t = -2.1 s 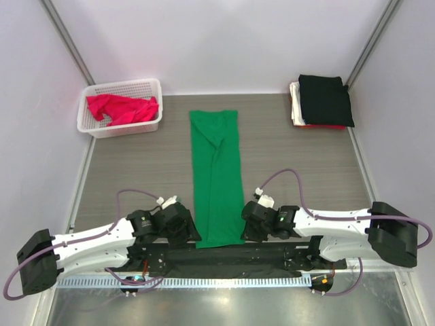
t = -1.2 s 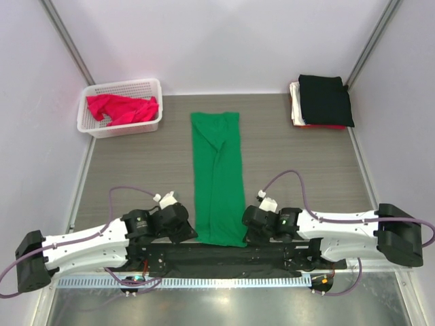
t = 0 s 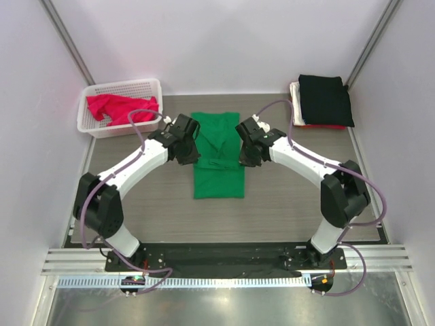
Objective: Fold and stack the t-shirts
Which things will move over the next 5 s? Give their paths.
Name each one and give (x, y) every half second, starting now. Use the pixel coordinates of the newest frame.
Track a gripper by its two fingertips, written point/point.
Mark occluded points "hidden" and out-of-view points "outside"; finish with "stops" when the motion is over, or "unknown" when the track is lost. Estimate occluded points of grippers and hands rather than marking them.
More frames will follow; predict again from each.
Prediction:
robot's left gripper: (195, 161)/(195, 161) (194, 161)/(194, 161) (185, 151)/(199, 145) (176, 158)/(190, 152) (168, 168)/(182, 162) (173, 178)/(187, 172) (182, 196)/(195, 190) (188, 196)/(197, 191) (192, 195)/(198, 191) (196, 194)/(197, 193) (196, 195)/(196, 195)
robot's right gripper: (244, 164)/(244, 164) (241, 162)/(242, 162) (232, 142)/(249, 146) (213, 163)/(223, 164) (209, 160)/(219, 161) (227, 149)/(241, 151) (237, 188)/(249, 190) (236, 188)/(243, 190) (235, 190)/(244, 192) (239, 192)/(242, 193) (243, 201)/(244, 201)

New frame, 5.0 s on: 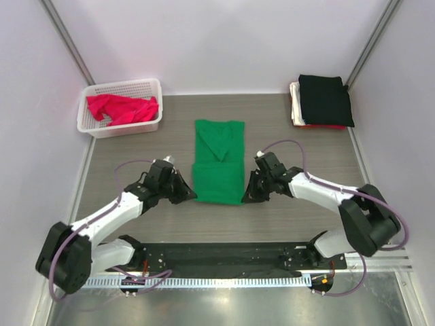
green t-shirt: (219, 162) (214, 172) (215, 166) (216, 164) (212, 155) (204, 151) (202, 149) (209, 154) (225, 167) (236, 180) (236, 178)
robot's left gripper: (195, 195)/(196, 195) (185, 195)/(185, 195) (188, 168)/(188, 168) (188, 149)/(189, 149) (187, 140)/(188, 140) (175, 136)/(180, 133) (172, 140)/(186, 133) (198, 177)/(208, 171) (194, 200)/(205, 196) (214, 190)/(222, 188) (232, 166)/(239, 164)
robot's right gripper: (243, 201)/(243, 201) (243, 196)/(244, 196) (246, 164)/(247, 164) (243, 147)/(243, 147) (237, 137)/(237, 137) (236, 132)/(252, 136) (212, 145)/(219, 147) (218, 165)/(223, 167) (238, 194)/(245, 196) (239, 173)/(249, 175) (241, 165)/(250, 167)

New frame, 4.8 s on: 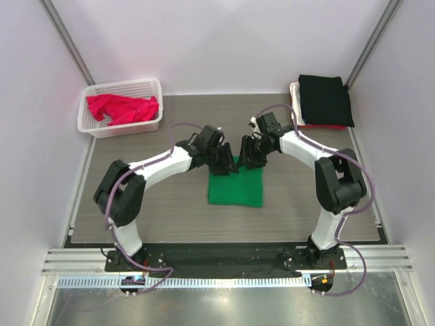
green t-shirt: (236, 180) (235, 175) (233, 173) (233, 173) (236, 173) (232, 173) (232, 173) (232, 173) (264, 151) (297, 122) (313, 99)
robot's left gripper: (230, 174)/(237, 171) (221, 163)/(227, 161) (213, 152)/(223, 149) (213, 186)/(223, 183) (212, 192)/(220, 190) (192, 176)/(211, 174) (175, 184)/(196, 182) (168, 185)/(188, 184) (150, 191)/(171, 189) (145, 189)/(167, 186) (146, 188)/(167, 186)
robot's right gripper: (238, 166)/(247, 168) (240, 159)/(249, 163) (238, 152)/(250, 157) (237, 191)/(242, 193) (246, 196)/(251, 199) (251, 167)/(269, 173) (256, 161)/(270, 169) (255, 163)/(255, 163) (277, 131)/(277, 131) (306, 103)/(307, 103) (320, 75)/(321, 75)

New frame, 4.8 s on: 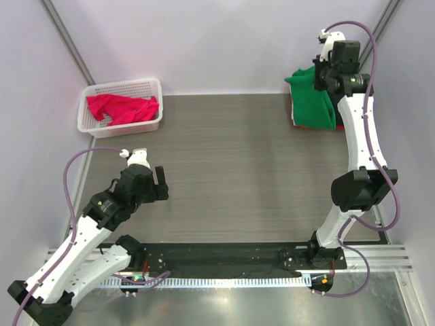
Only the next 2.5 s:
green t-shirt: (311, 100) (316, 98) (319, 98) stops
robot's right gripper: (316, 81)/(316, 80) (324, 76)/(325, 76) (330, 78)/(330, 78) (339, 73)/(340, 73) (331, 84)/(346, 84) (343, 57)/(367, 66)

